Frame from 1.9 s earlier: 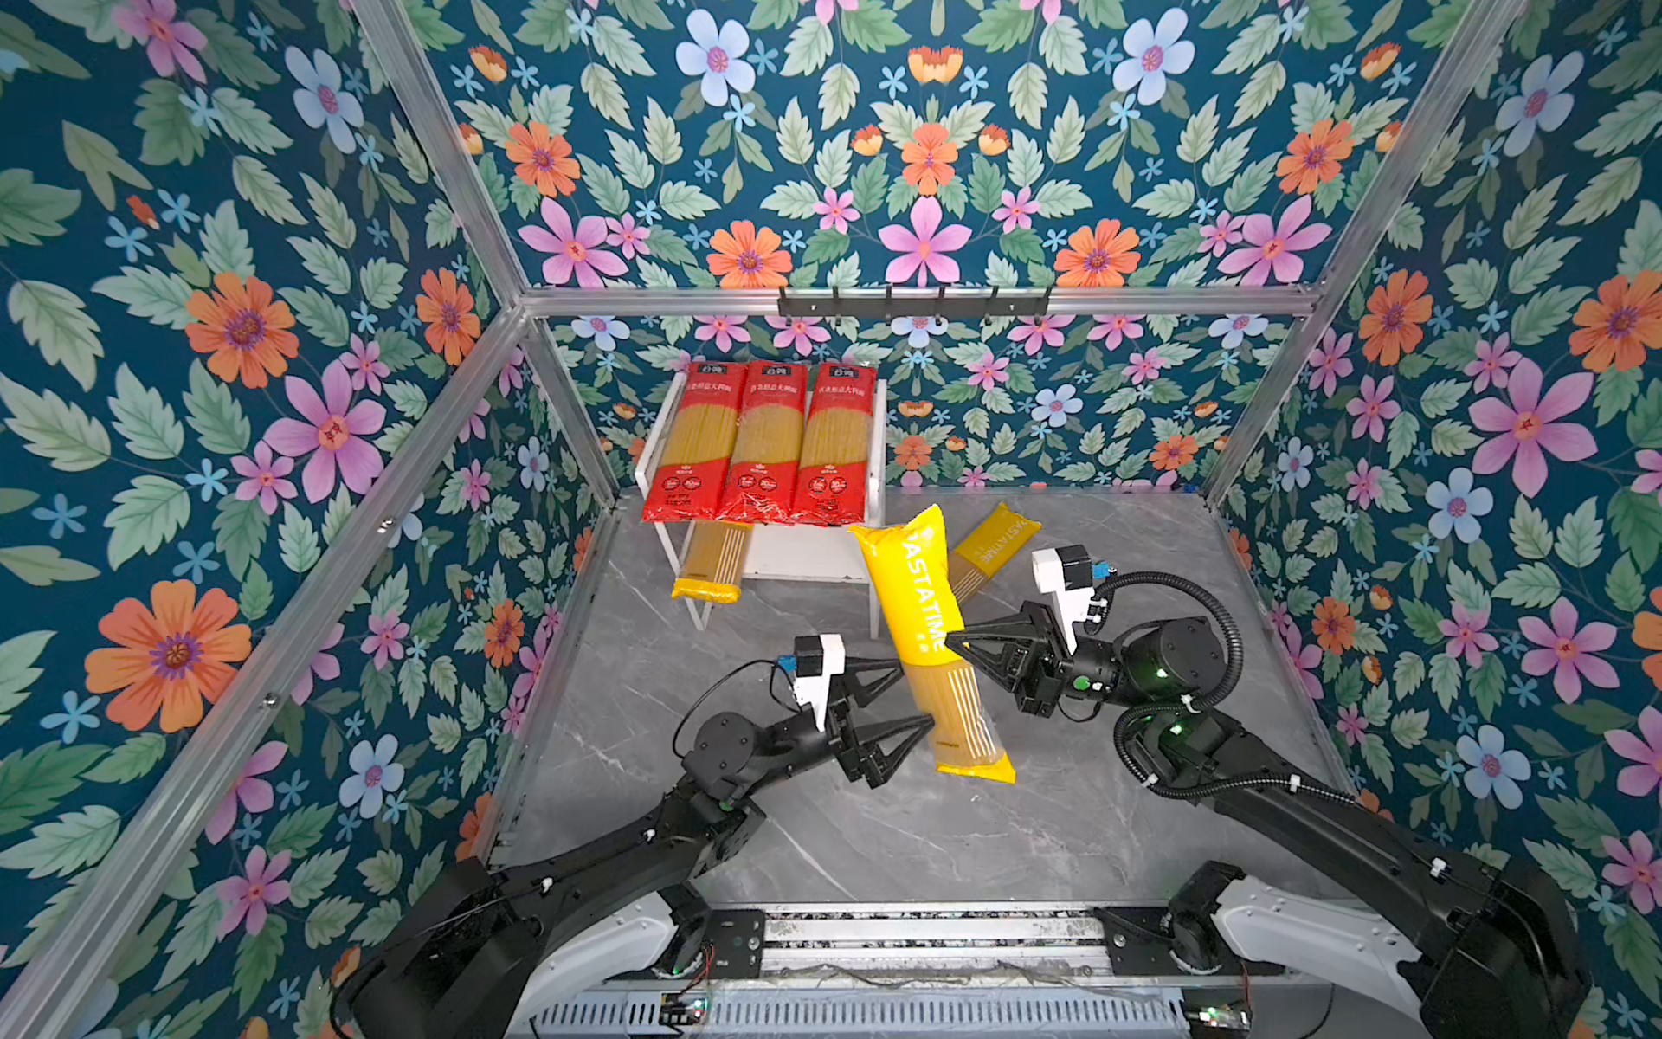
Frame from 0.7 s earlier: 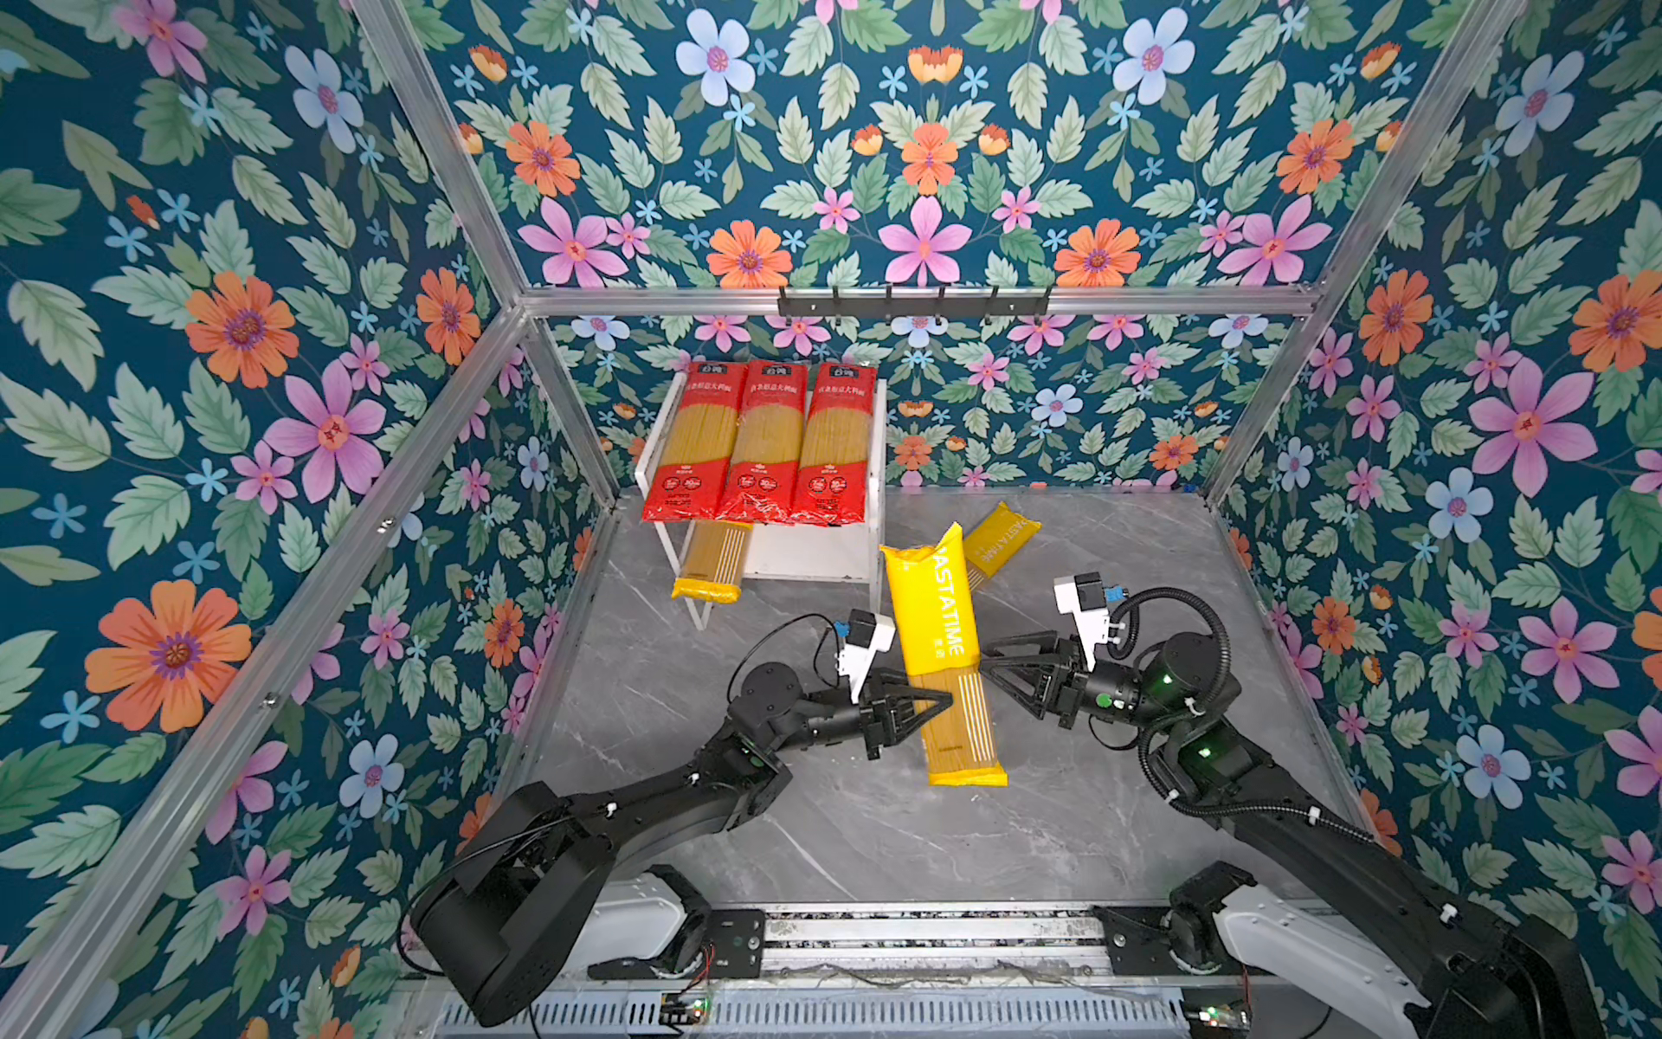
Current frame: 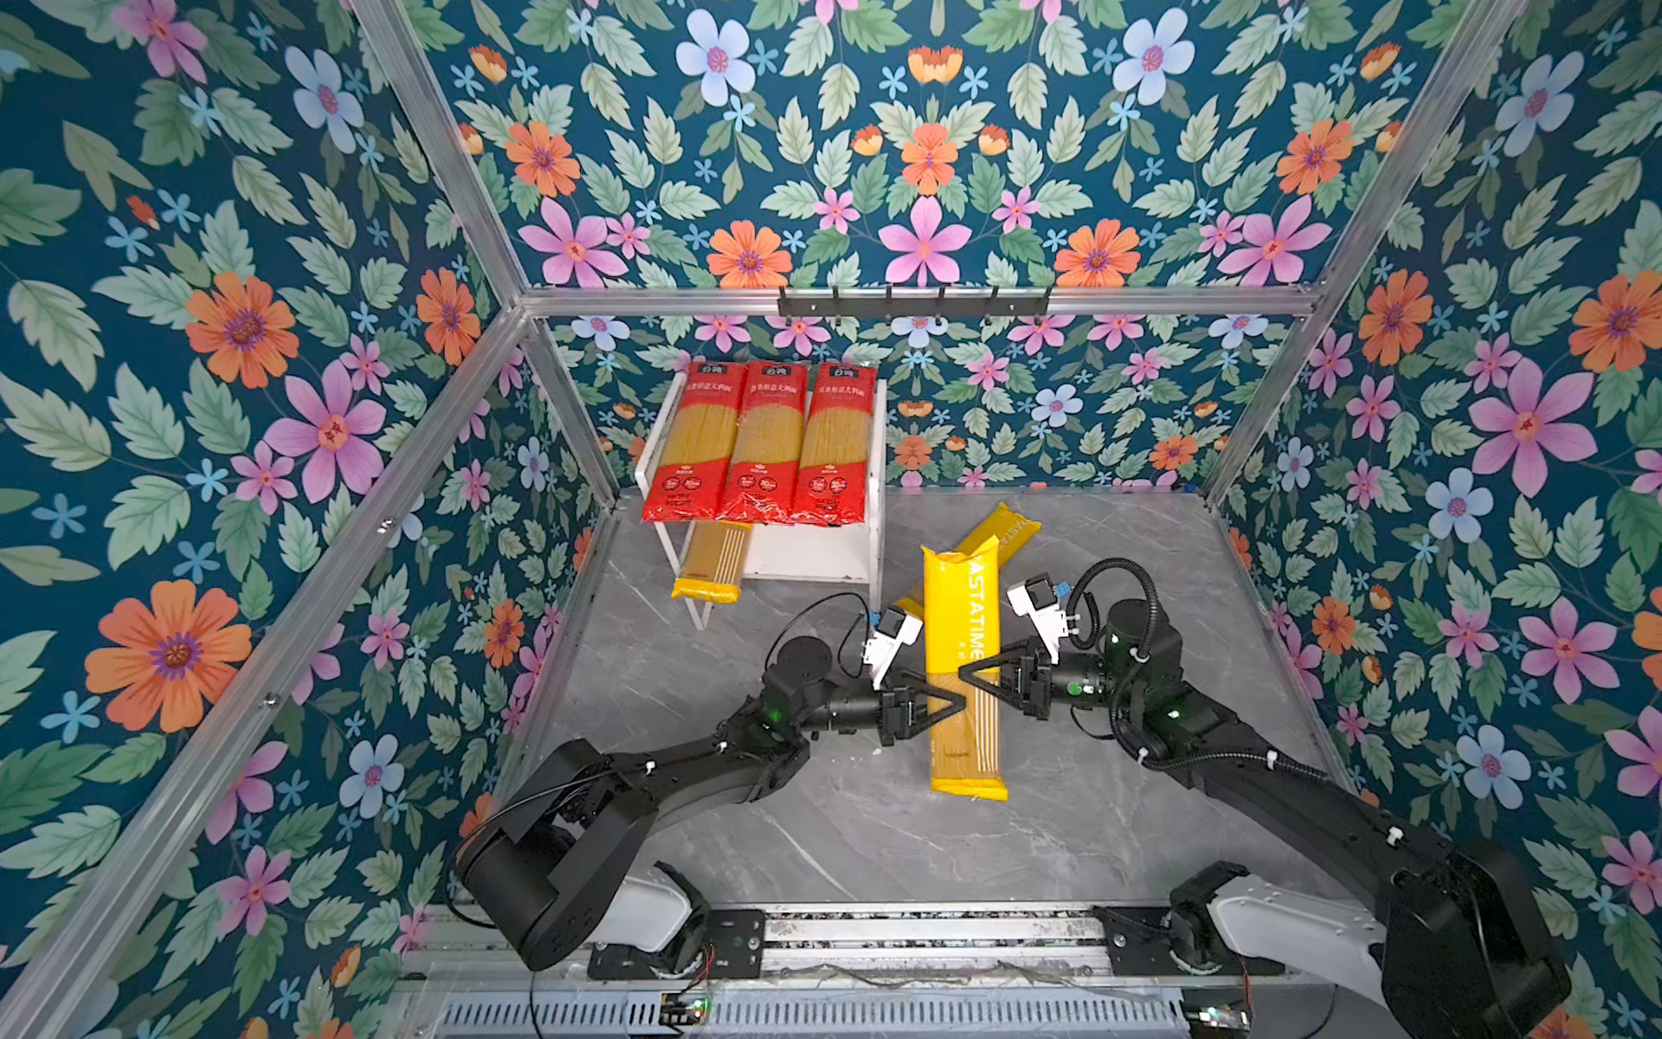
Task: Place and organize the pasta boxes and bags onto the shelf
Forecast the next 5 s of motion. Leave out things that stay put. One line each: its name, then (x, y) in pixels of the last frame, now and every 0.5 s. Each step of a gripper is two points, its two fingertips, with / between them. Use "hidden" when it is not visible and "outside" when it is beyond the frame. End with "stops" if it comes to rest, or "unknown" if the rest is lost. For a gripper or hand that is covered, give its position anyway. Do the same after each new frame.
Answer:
yellow spaghetti bag: (966, 670) (1002, 636) (1038, 616) (1043, 601) (1008, 618) (966, 649) (935, 694) (890, 677) (873, 680) (874, 675) (877, 665)
robot's left gripper: (965, 699)/(968, 705) (942, 687)/(955, 700) (954, 677)/(970, 680) (950, 683)/(965, 682) (950, 674)/(961, 674) (923, 689)/(927, 688) (893, 734)/(899, 735) (849, 721)/(856, 724) (834, 716)/(843, 718) (846, 713)/(853, 714) (850, 712)/(857, 713)
robot's right gripper: (959, 671)/(961, 667) (998, 628)/(999, 627) (1036, 603)/(1038, 605) (1042, 585)/(1043, 586) (993, 613)/(995, 614) (977, 624)/(979, 631) (991, 636)/(997, 646) (986, 629)/(992, 638) (977, 628)/(982, 640) (924, 648)/(932, 660) (887, 639)/(892, 643)

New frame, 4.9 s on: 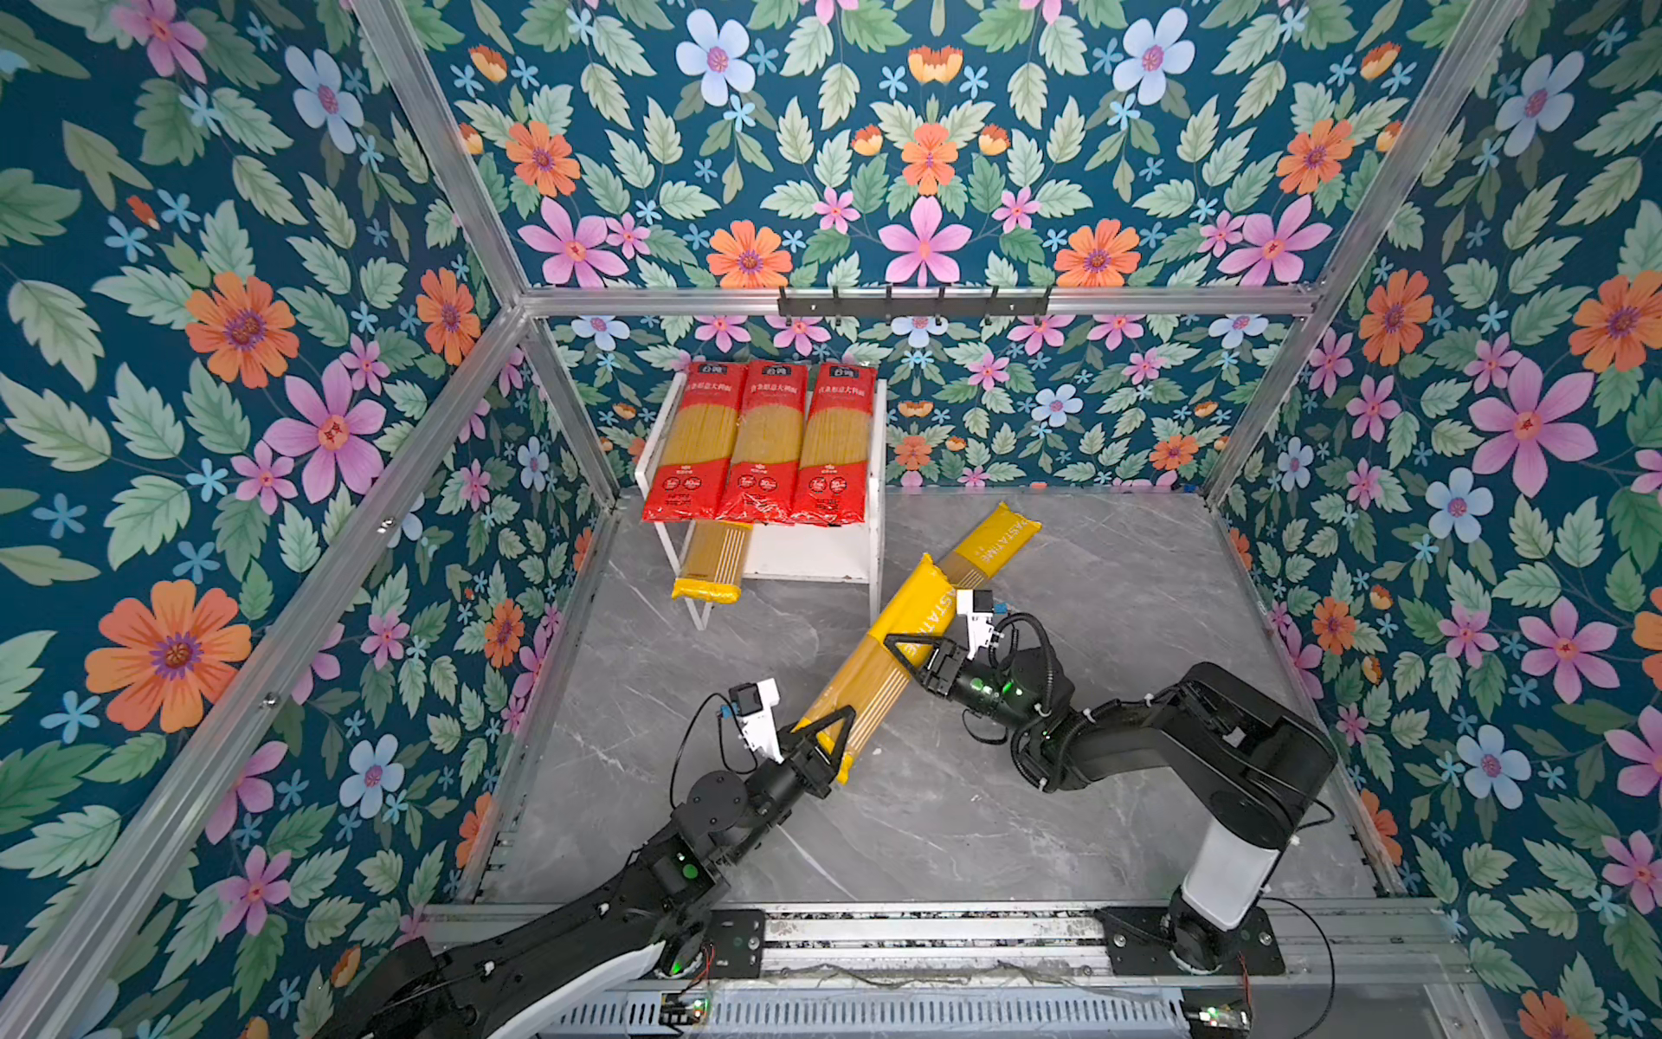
yellow spaghetti bag: (875, 668) (883, 655) (844, 656) (811, 657) (811, 653) (802, 647) (777, 593) (773, 534) (778, 528) stops
robot's left gripper: (848, 712)/(855, 713) (843, 711)/(867, 718) (799, 711)/(831, 709) (792, 718)/(818, 708) (801, 711)/(807, 708) (795, 703)/(800, 699) (767, 662)/(772, 656) (759, 588)/(764, 581) (766, 610)/(776, 590) (783, 605)/(786, 597) (771, 627)/(785, 608)
robot's right gripper: (887, 640)/(893, 645) (891, 628)/(892, 629) (841, 634)/(844, 634) (808, 622)/(811, 625) (802, 618)/(807, 625) (831, 639)/(837, 652) (866, 652)/(872, 665) (893, 656)/(898, 669) (899, 659)/(904, 672) (904, 654)/(908, 666) (946, 612)/(956, 625)

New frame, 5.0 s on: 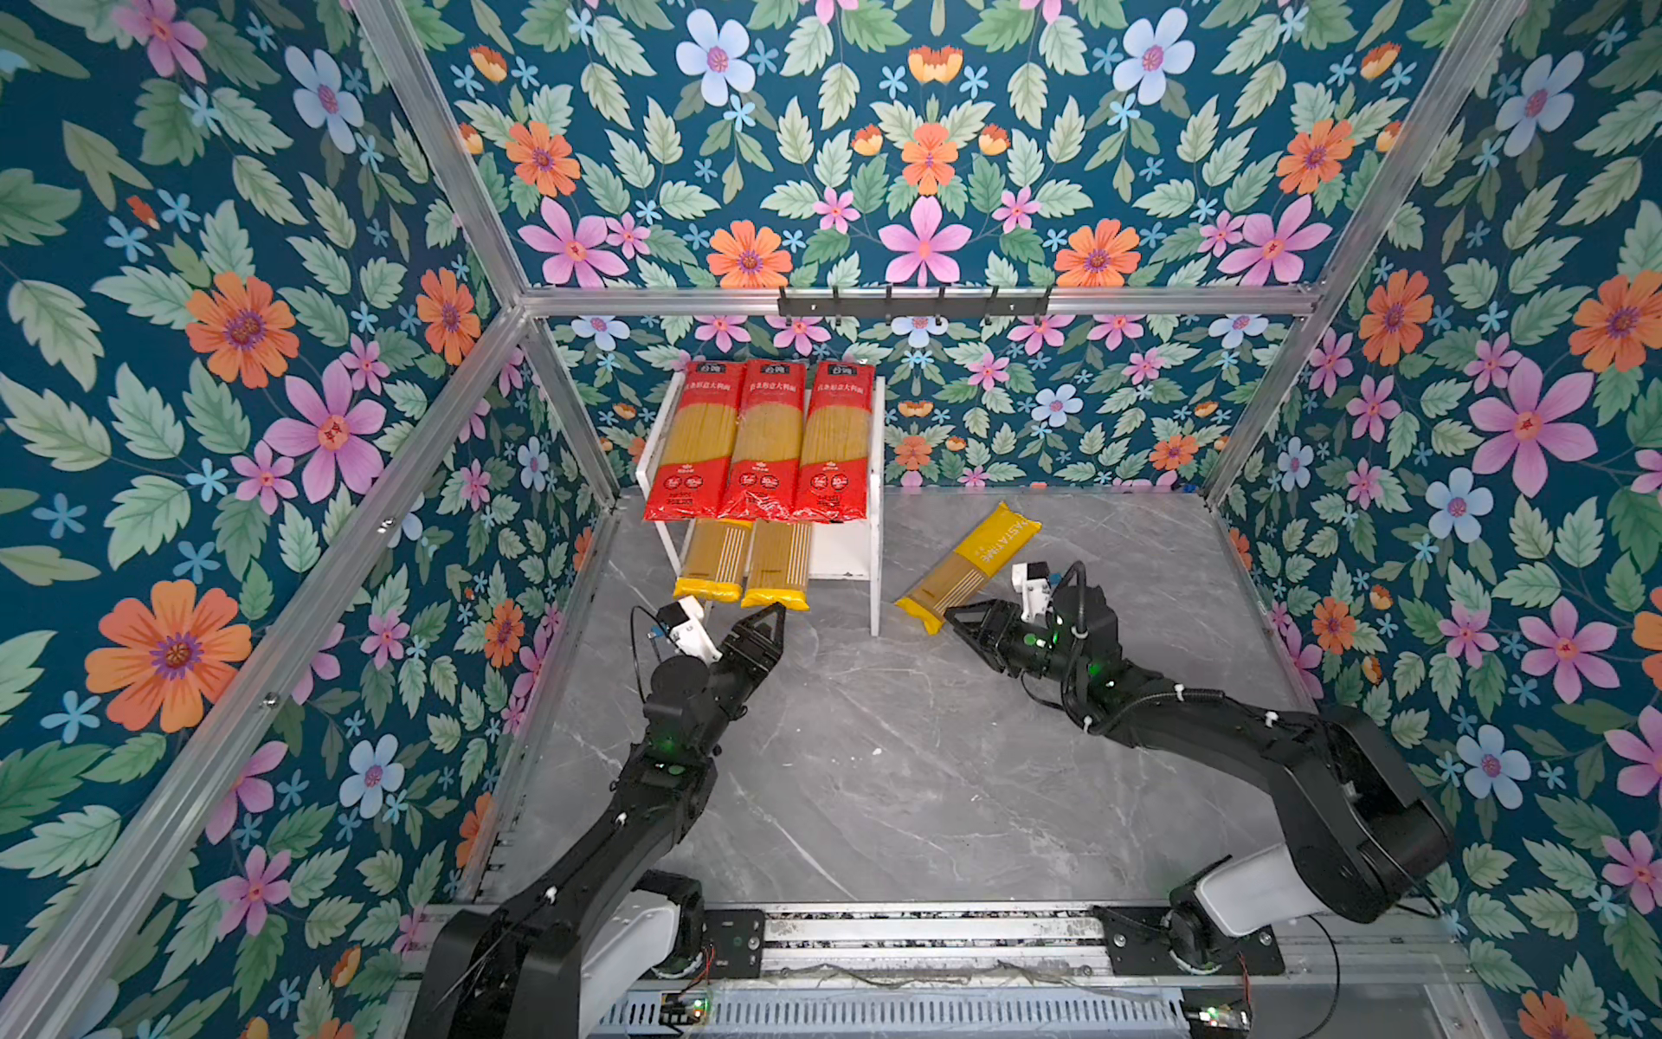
yellow spaghetti bag: (969, 569) (969, 569) (969, 569) (979, 601) (984, 616) (988, 637) (994, 700) (997, 745) stops
robot's left gripper: (771, 627)/(785, 608) (840, 695)/(871, 686) (882, 703)/(915, 699) (891, 698)/(925, 694) (921, 699)/(954, 696) (917, 707)/(950, 702) (919, 705)/(953, 700) (951, 723)/(983, 720) (968, 724)/(982, 722) (959, 712)/(978, 711) (951, 727)/(970, 725)
robot's right gripper: (946, 612)/(956, 625) (936, 577)/(957, 585) (915, 550)/(938, 557) (943, 616)/(965, 624) (1011, 623)/(1040, 633) (1006, 659)/(1024, 664) (1008, 766)/(1033, 772) (1031, 709)/(1051, 723) (1007, 714)/(1014, 721) (1013, 703)/(1014, 704) (1014, 725)/(1023, 733)

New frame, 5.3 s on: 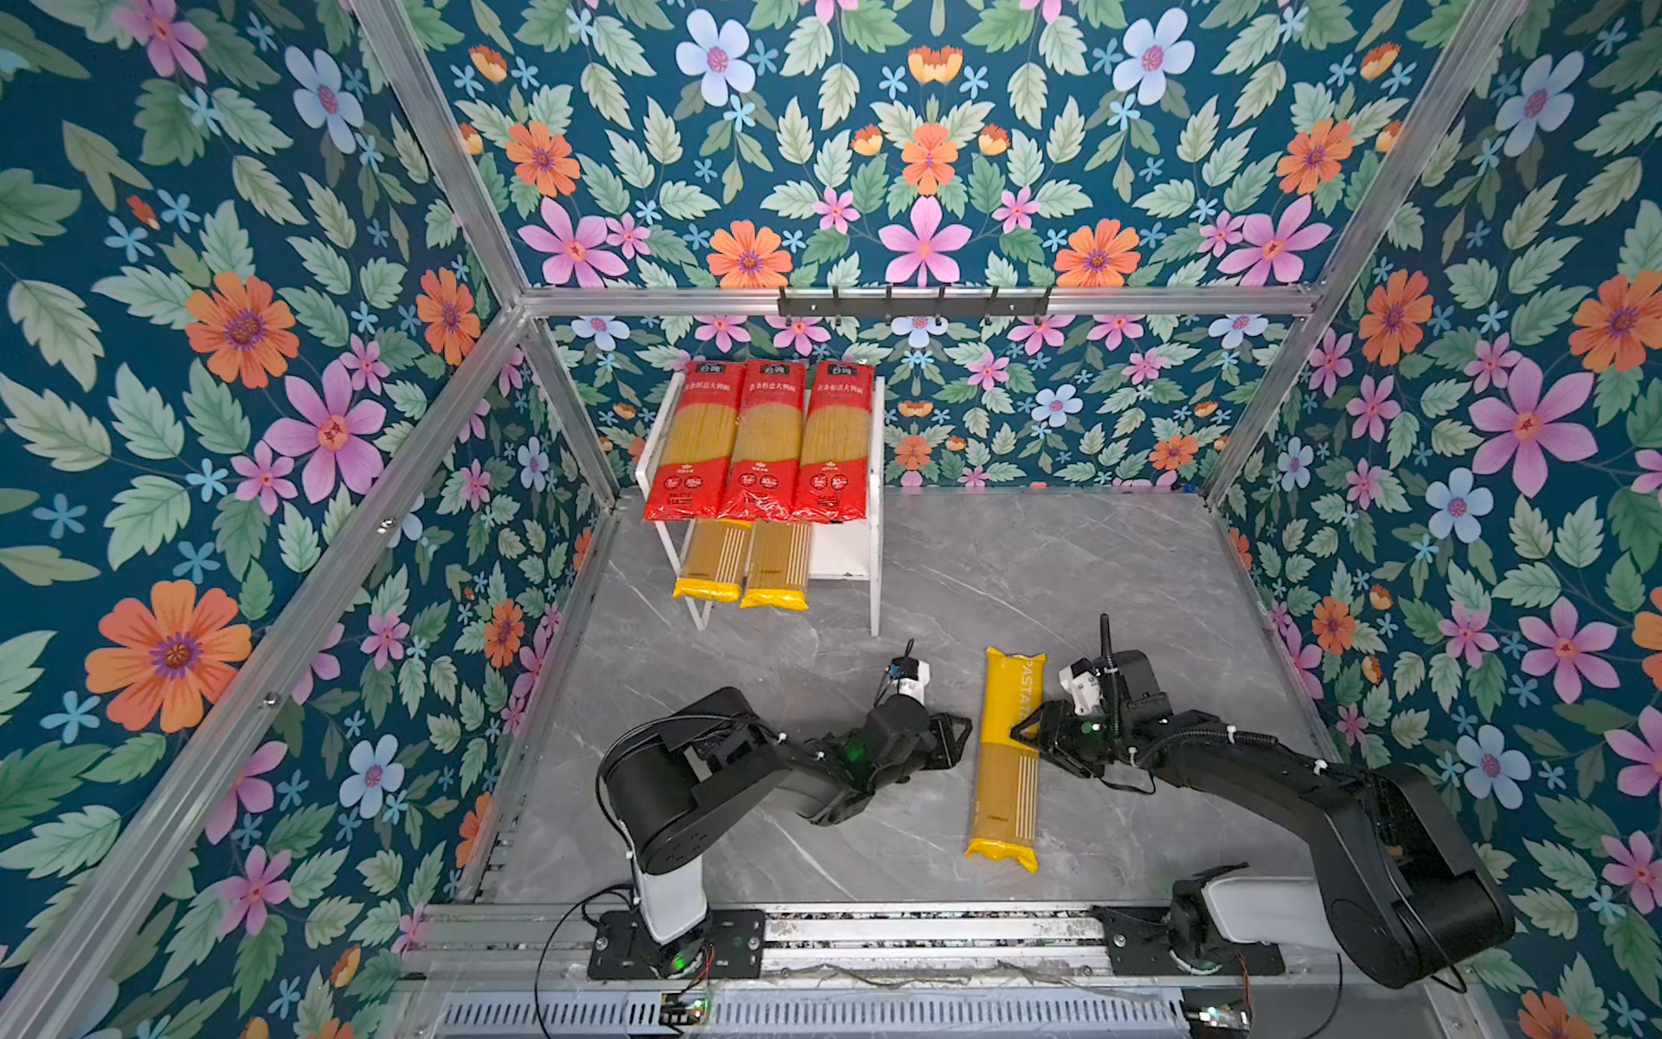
yellow spaghetti bag: (1008, 758) (988, 758) (987, 748) (996, 698) (1005, 645) (1006, 601) (978, 603) (929, 642) (846, 682) (832, 622) (823, 607)
robot's left gripper: (951, 728)/(970, 726) (960, 729)/(978, 727) (952, 719)/(971, 718) (910, 702)/(931, 703) (909, 707)/(937, 710) (927, 712)/(947, 709) (895, 709)/(914, 703) (834, 717)/(866, 701) (784, 730)/(826, 711) (782, 718)/(826, 702) (808, 733)/(833, 714)
robot's right gripper: (1011, 735)/(1033, 751) (992, 744)/(1004, 752) (992, 732)/(996, 735) (1005, 683)/(1007, 684) (1020, 637)/(1022, 638) (1005, 599)/(1005, 600) (989, 597)/(990, 598) (932, 641)/(934, 641) (839, 675)/(842, 675) (834, 611)/(836, 613) (833, 595)/(834, 597)

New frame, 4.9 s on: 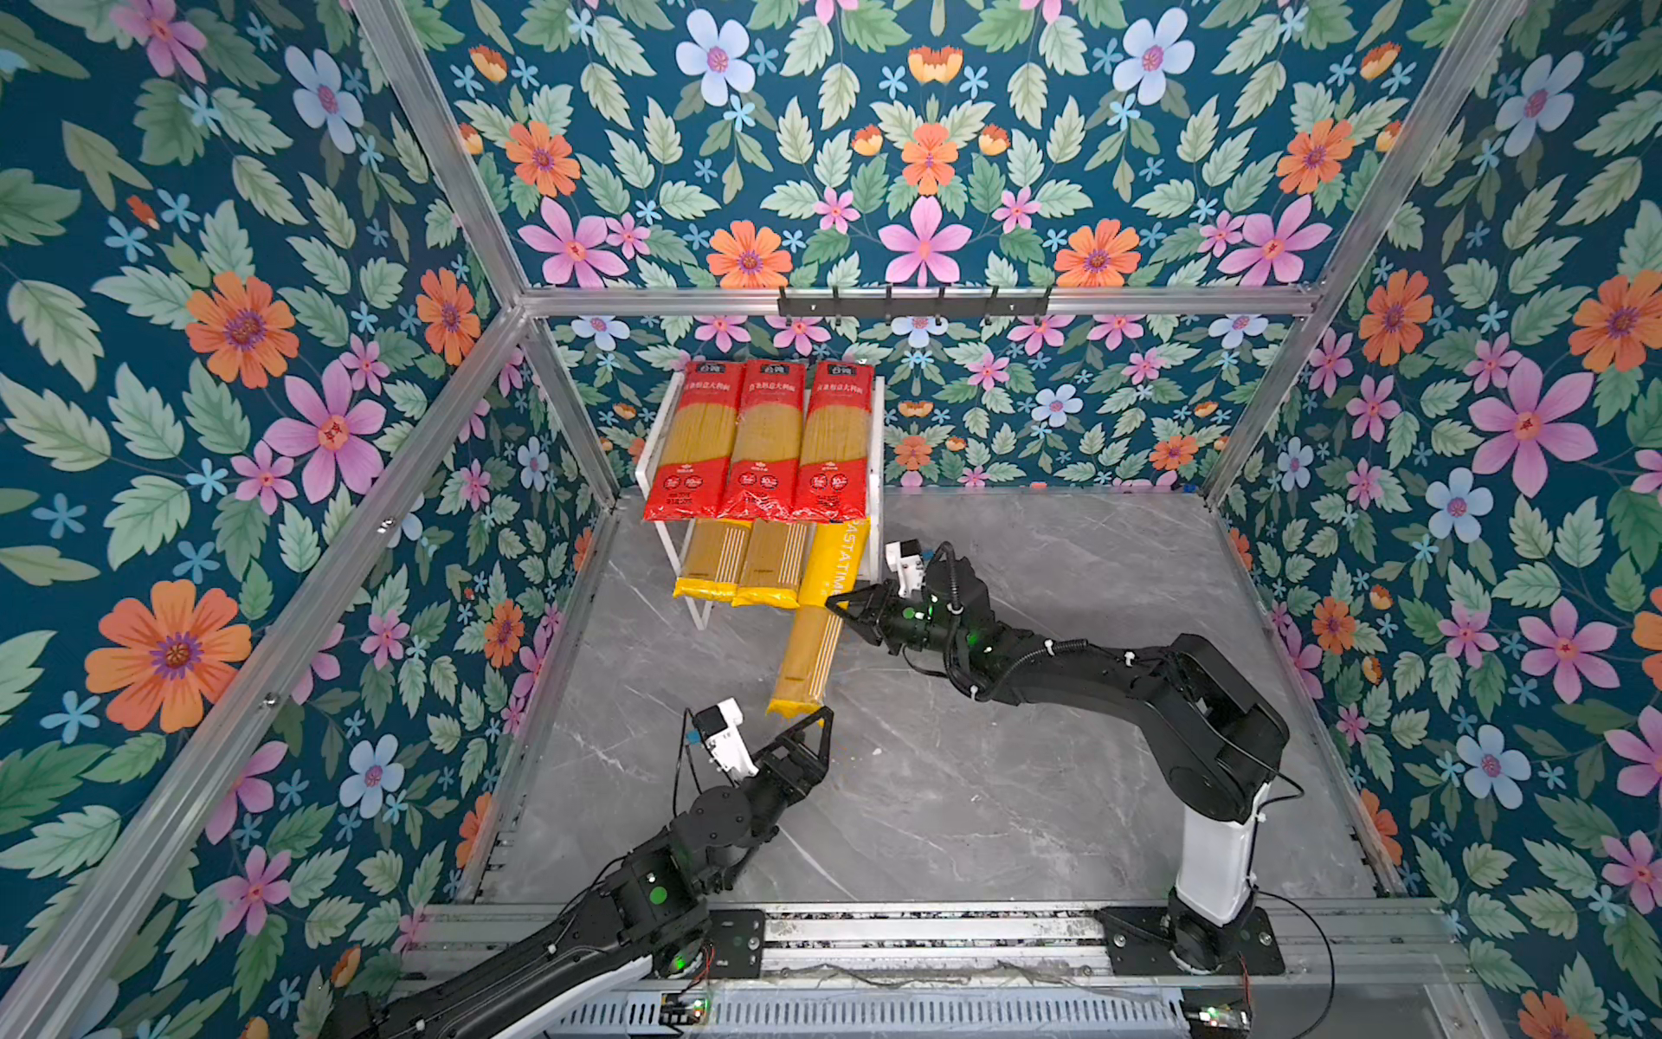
yellow spaghetti bag: (823, 608) (822, 606) (821, 603) (829, 590) (836, 569) (837, 544) (841, 521) stops
robot's left gripper: (804, 733)/(832, 714) (803, 704)/(821, 685) (804, 685)/(813, 674) (814, 669)/(819, 661) (820, 637)/(825, 632) (832, 602)/(837, 596) (837, 592)/(854, 571) (803, 643)/(839, 618) (727, 641)/(787, 642) (611, 678)/(670, 657) (641, 645)/(698, 630)
robot's right gripper: (831, 598)/(833, 601) (835, 593)/(836, 595) (834, 592)/(835, 596) (846, 605)/(852, 624) (876, 633)/(882, 653) (903, 643)/(911, 662) (943, 649)/(958, 664) (1029, 615)/(1052, 629) (1136, 630)/(1190, 645) (1161, 634)/(1230, 661) (1174, 637)/(1236, 670)

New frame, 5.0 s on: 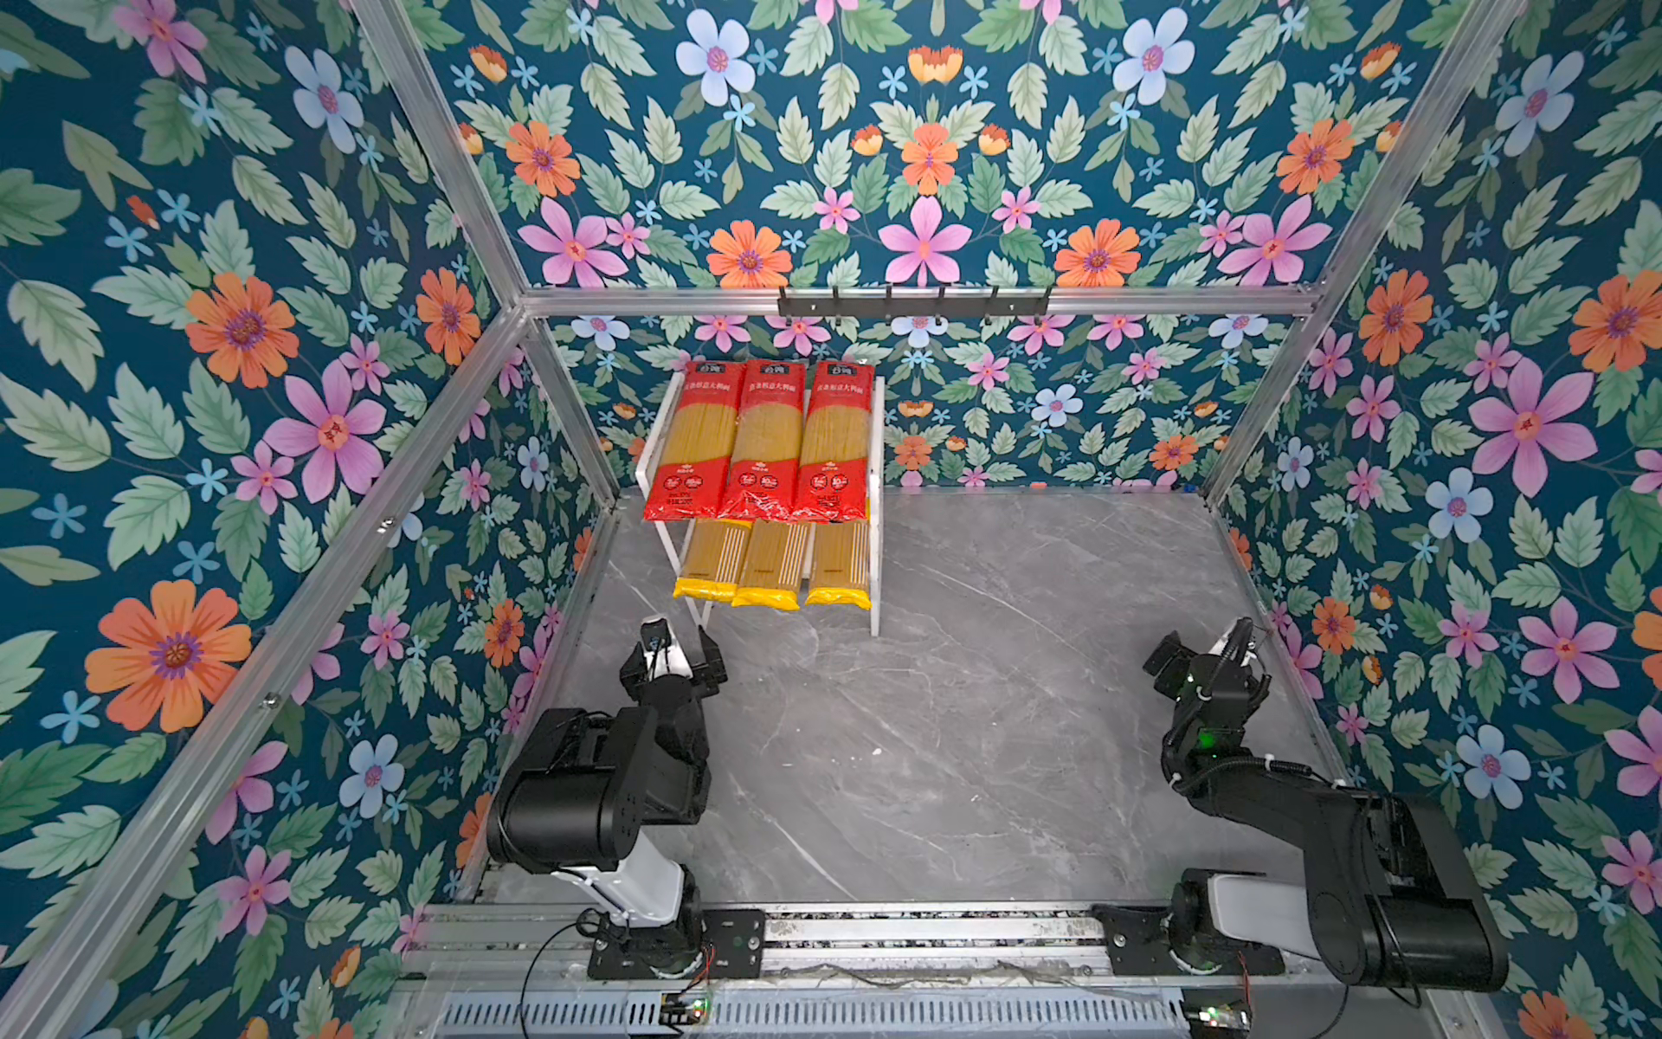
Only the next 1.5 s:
robot's right gripper: (1174, 637)/(1236, 670) (1131, 636)/(1193, 653) stops

